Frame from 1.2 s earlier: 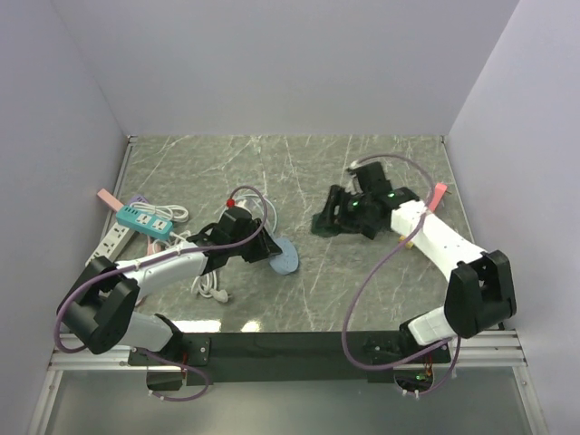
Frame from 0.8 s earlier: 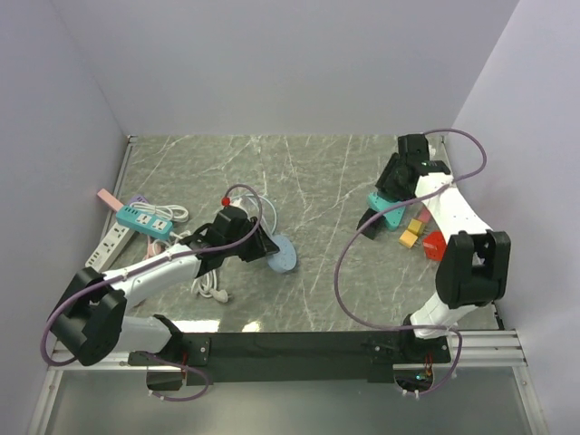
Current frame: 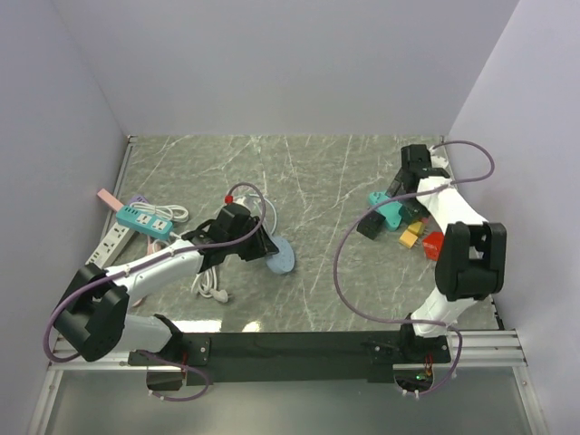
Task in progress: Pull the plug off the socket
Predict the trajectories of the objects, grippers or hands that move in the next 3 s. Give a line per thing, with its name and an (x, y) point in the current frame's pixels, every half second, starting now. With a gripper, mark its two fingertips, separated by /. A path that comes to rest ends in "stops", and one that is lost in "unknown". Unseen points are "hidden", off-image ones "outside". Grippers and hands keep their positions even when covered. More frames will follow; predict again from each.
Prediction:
round light blue socket: (280, 255) (267, 249) (177, 214) (190, 211) (205, 212) stops
robot's left gripper: (270, 252)/(277, 250) (257, 245)/(264, 242) (167, 215)/(172, 209) (154, 219)/(172, 196) (183, 203)/(201, 190) (202, 194)/(219, 189) (204, 195)/(221, 191)
robot's right gripper: (398, 200)/(422, 214) (358, 196)/(386, 205) (348, 232)/(374, 237) (347, 235)/(373, 239) (348, 230)/(373, 234) (359, 229)/(385, 233) (369, 230)/(397, 235)

